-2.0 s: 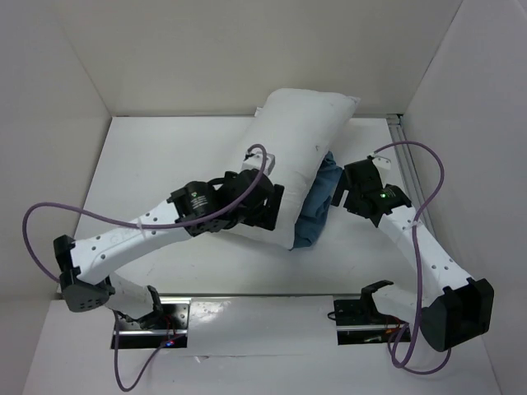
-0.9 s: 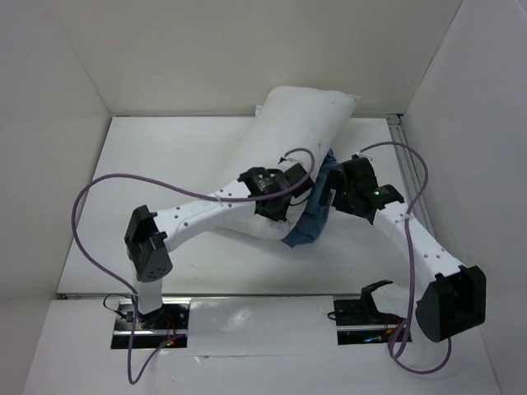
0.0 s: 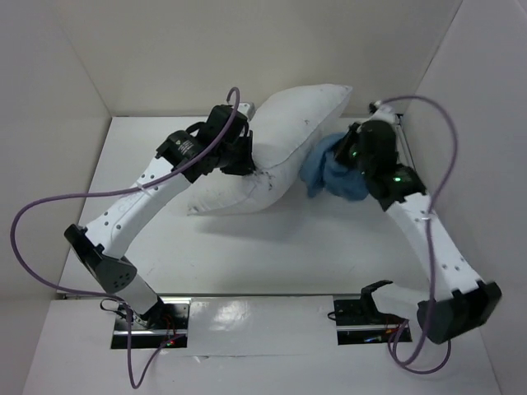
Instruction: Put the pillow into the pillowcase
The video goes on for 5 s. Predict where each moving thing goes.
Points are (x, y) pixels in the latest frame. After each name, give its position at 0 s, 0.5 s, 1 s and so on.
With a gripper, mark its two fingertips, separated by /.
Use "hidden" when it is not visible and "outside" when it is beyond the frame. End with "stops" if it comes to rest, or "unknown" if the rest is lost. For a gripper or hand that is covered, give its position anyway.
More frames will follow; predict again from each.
white pillow: (269, 151) (302, 169) (316, 176) (316, 176) (316, 177) (332, 177) (351, 175) (366, 173) stops
blue pillowcase: (334, 167) (329, 151) (258, 184) (214, 214) (209, 221) (205, 212) (200, 202) (197, 197) (192, 187) (193, 170) (185, 143)
robot's left gripper: (253, 168)/(253, 168) (288, 194)/(311, 202) (155, 190)/(177, 177) (150, 193)/(174, 177) (172, 217)/(195, 206) (188, 189)/(188, 189) (184, 171)/(184, 171) (184, 170)/(184, 170) (182, 167)/(182, 167) (141, 129)/(141, 129) (134, 87)/(134, 87)
robot's right gripper: (335, 147)/(335, 147) (359, 76)/(359, 76) (213, 156)/(213, 156) (221, 195)/(246, 183) (273, 189)/(299, 187) (358, 177)/(358, 177) (304, 183)/(304, 183) (264, 187)/(290, 183) (224, 183)/(224, 183) (259, 151)/(259, 151) (253, 129)/(253, 129)

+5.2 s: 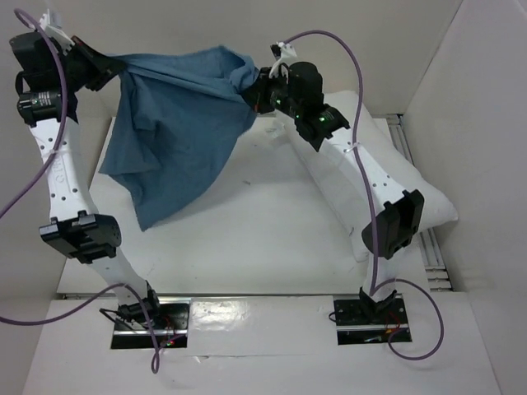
blue pillowcase: (175, 128) (205, 134) (213, 179) (213, 180) (213, 180) (213, 180) (209, 178) (199, 171) (213, 177) stops
robot's left gripper: (122, 63)/(122, 63) (118, 112)/(131, 104) (162, 194)/(171, 186) (180, 214)/(202, 206) (179, 219)/(202, 212) (168, 234)/(190, 220) (181, 228)/(181, 228) (141, 138)/(141, 138) (191, 193)/(200, 191) (209, 186)/(231, 193) (197, 189)/(216, 196)
robot's right gripper: (242, 94)/(242, 94) (255, 152)/(273, 144) (283, 194)/(286, 194) (260, 192)/(281, 186) (251, 194)/(272, 187) (263, 195)/(263, 195) (252, 166)/(252, 166) (238, 129)/(238, 129) (292, 151)/(302, 153) (300, 137)/(325, 140) (312, 145)/(336, 149)

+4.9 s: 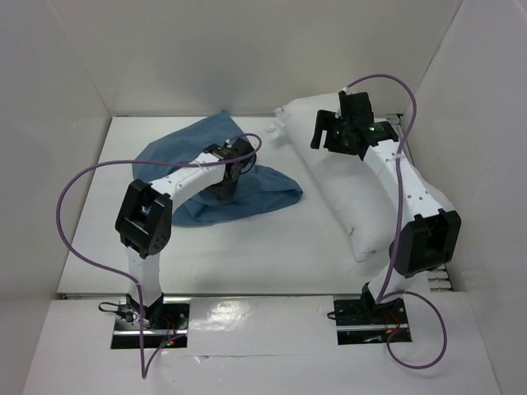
white pillow: (366, 173) (366, 173) (358, 173) (340, 179) (321, 209) (319, 224) (326, 230) (325, 233) (317, 232) (317, 214) (319, 205)
blue pillowcase: (210, 175) (210, 176) (211, 176) (211, 177) (206, 175) (203, 175) (203, 175) (203, 175) (202, 173) (197, 166) (199, 166)
robot's left gripper: (198, 190)/(217, 198) (212, 183)/(212, 183) (215, 164)/(215, 164) (208, 158)/(208, 158) (201, 149)/(201, 149) (199, 151)/(199, 151) (206, 158)/(206, 158) (200, 154)/(200, 154) (200, 153)/(200, 153) (198, 167)/(198, 167) (206, 175)/(206, 175)
robot's right gripper: (312, 145)/(336, 149) (311, 130)/(339, 132) (312, 140)/(312, 140) (319, 154)/(319, 154) (303, 208)/(303, 208) (304, 234)/(316, 228) (251, 231)/(276, 217) (258, 229)/(258, 229) (248, 248)/(248, 248) (260, 180)/(260, 180) (264, 162)/(264, 162)

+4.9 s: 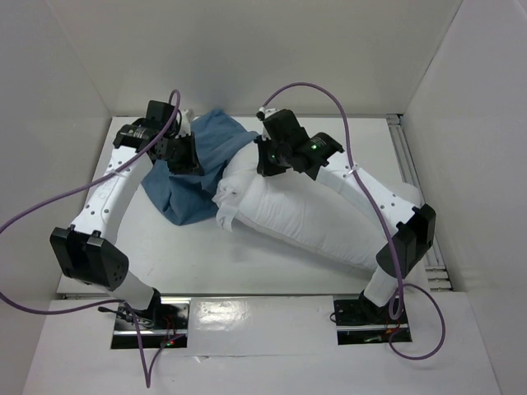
white pillow: (317, 207) (329, 199) (329, 198) (328, 196) (328, 196) (329, 195) (329, 194) (331, 192) (332, 196) (329, 203) (324, 214)
blue pillowcase: (198, 166) (200, 167) (201, 165) (207, 157) (207, 157) (208, 157) (208, 156) (205, 160) (189, 170) (188, 171) (186, 173)
robot's left gripper: (203, 173)/(203, 173) (213, 171)/(213, 171) (217, 162)/(235, 159) (212, 198)/(212, 198) (222, 194)/(233, 189) (228, 179)/(235, 176) (232, 174)/(232, 174) (225, 173)/(225, 173) (227, 209)/(227, 209) (222, 230)/(222, 230) (219, 235)/(219, 235)
robot's right gripper: (260, 169)/(260, 169) (275, 153)/(275, 153) (269, 153)/(269, 153) (272, 149)/(272, 149) (274, 148)/(274, 148) (276, 146)/(276, 146) (277, 146)/(277, 146) (278, 144)/(278, 144) (267, 168)/(267, 168) (273, 145)/(273, 145) (250, 212)/(269, 205)

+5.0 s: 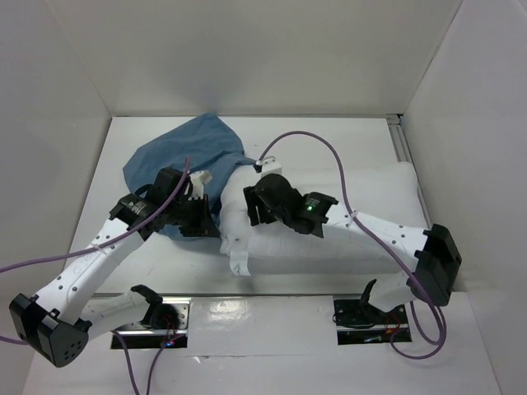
white pillow: (324, 214) (323, 216) (323, 216) (323, 216) (323, 215) (323, 210) (323, 204) (320, 193) stops
blue pillowcase: (186, 173) (186, 177) (187, 183) (187, 182) (190, 180) (193, 175) (199, 170) (200, 172) (206, 178) stops
robot's left gripper: (219, 235)/(219, 235) (197, 226)/(220, 223) (189, 213)/(213, 208) (205, 214)/(205, 214) (204, 190)/(204, 190) (215, 189)/(215, 189) (225, 203)/(225, 203) (241, 179)/(241, 179) (222, 177)/(232, 174) (242, 143)/(259, 141) (252, 150)/(252, 150)
robot's right gripper: (250, 212)/(269, 205) (241, 192)/(267, 184) (243, 199)/(270, 191) (240, 205)/(268, 196) (252, 205)/(252, 205) (257, 177)/(257, 177) (263, 157)/(263, 157) (254, 154)/(254, 154) (262, 151)/(285, 158) (333, 150)/(360, 162) (358, 165)/(385, 178)

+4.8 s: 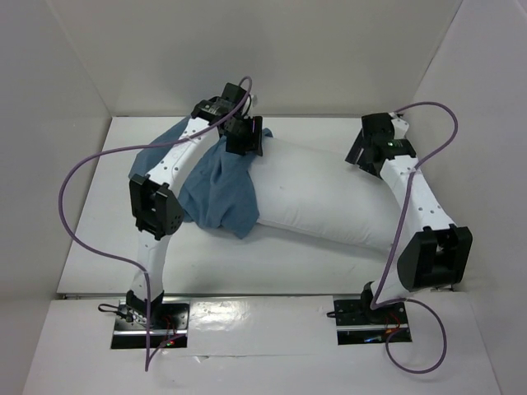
white pillow: (318, 193) (318, 193) (313, 191) (300, 209) (293, 218) (292, 219) (289, 218) (273, 212) (276, 205) (278, 202) (279, 201)
blue pillowcase: (204, 177) (204, 177) (202, 178) (198, 177) (197, 180) (195, 184) (186, 181) (185, 171) (190, 161) (192, 153) (191, 149)
robot's left gripper: (244, 154)/(261, 154) (251, 148)/(251, 148) (253, 146)/(253, 146) (249, 123)/(249, 123) (240, 153)/(262, 151) (221, 135)/(245, 137) (230, 171)/(232, 171) (266, 165)/(266, 165) (271, 160)/(286, 162) (181, 139)/(201, 137) (175, 218)/(197, 212)
robot's right gripper: (357, 163)/(384, 176) (313, 153)/(343, 155) (277, 161)/(280, 160) (253, 166)/(253, 166) (251, 175)/(265, 170) (325, 159)/(354, 165) (351, 204)/(377, 218) (325, 196)/(325, 196) (310, 204)/(318, 207) (276, 164)/(309, 161) (244, 188)/(247, 186)

